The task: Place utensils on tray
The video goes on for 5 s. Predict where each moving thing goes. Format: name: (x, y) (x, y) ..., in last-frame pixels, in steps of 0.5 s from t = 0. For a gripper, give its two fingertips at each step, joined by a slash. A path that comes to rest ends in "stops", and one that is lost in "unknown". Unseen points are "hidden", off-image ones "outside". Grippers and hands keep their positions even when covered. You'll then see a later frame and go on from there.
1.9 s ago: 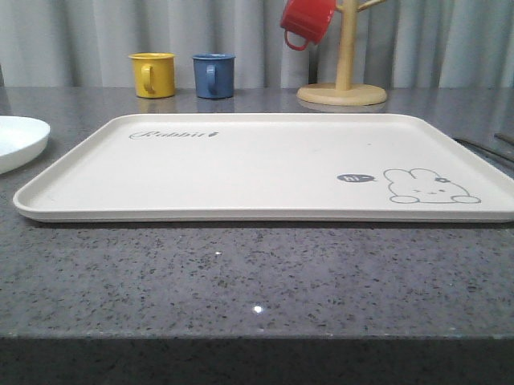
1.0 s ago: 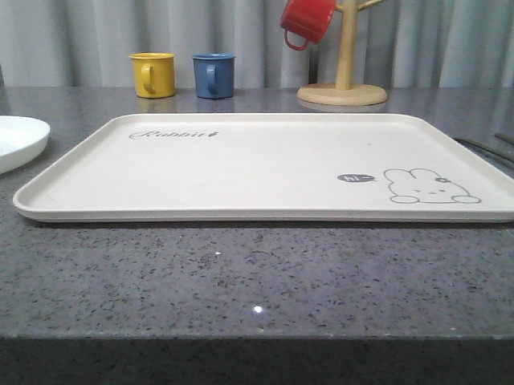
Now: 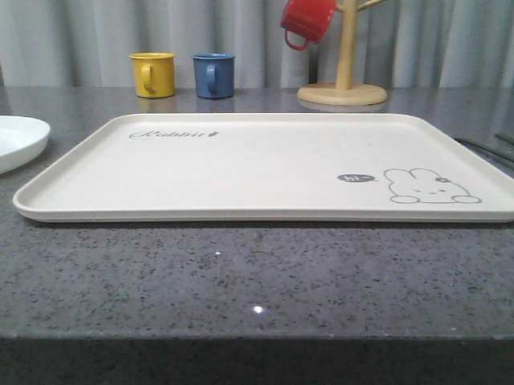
white plate: (16, 143) (16, 143) (16, 143) (16, 143) (16, 143) (19, 137) (31, 111) (43, 86) (133, 120) (198, 162) (198, 164)
robot's left gripper: outside outside outside outside outside outside outside outside (85, 69)/(86, 69) (131, 140)/(136, 139) (106, 52)/(134, 46)

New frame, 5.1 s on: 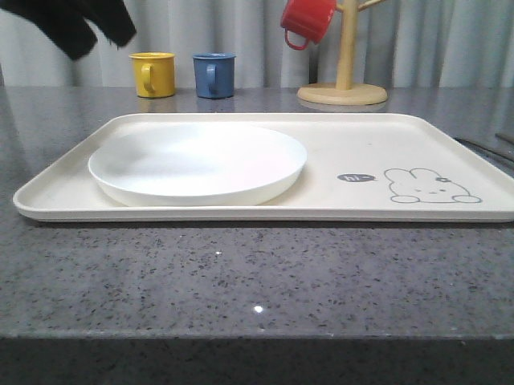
metal fork: (492, 151) (492, 151) (492, 151) (492, 151) (492, 151) (492, 151) (492, 151) (493, 146) (482, 75) (396, 111) (372, 149)
robot's left gripper: (101, 30)/(129, 24) outside outside outside stops
robot's right gripper: outside outside outside outside outside outside outside outside outside (382, 102)/(390, 102) (352, 148)/(360, 149)

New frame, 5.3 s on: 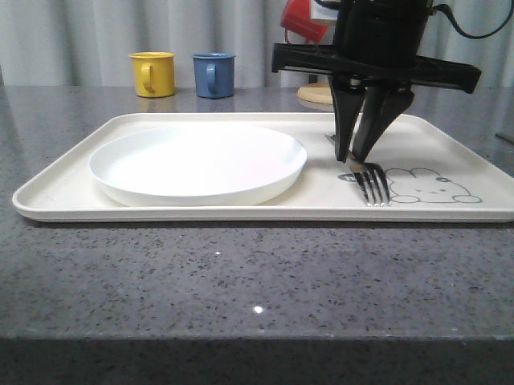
pair of metal chopsticks: (506, 139) (506, 139) (506, 139) (506, 139) (505, 139) (500, 131) (470, 113) (417, 139) (409, 166) stops
robot's right gripper: (347, 147)/(363, 149) (353, 126)/(384, 129) outside outside outside outside (484, 102)/(500, 103) (415, 145)/(432, 147) (400, 159)/(430, 163) (498, 43)/outside outside

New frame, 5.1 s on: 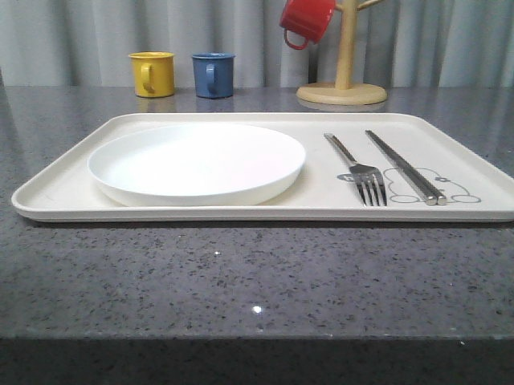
metal spoon: hidden hidden hidden hidden hidden (468, 120) (451, 168) stops
robot's right gripper: outside outside outside outside outside (455, 112)/(462, 113) (442, 155)/(450, 156) (437, 154)/(460, 157) (468, 37)/(508, 42) outside outside

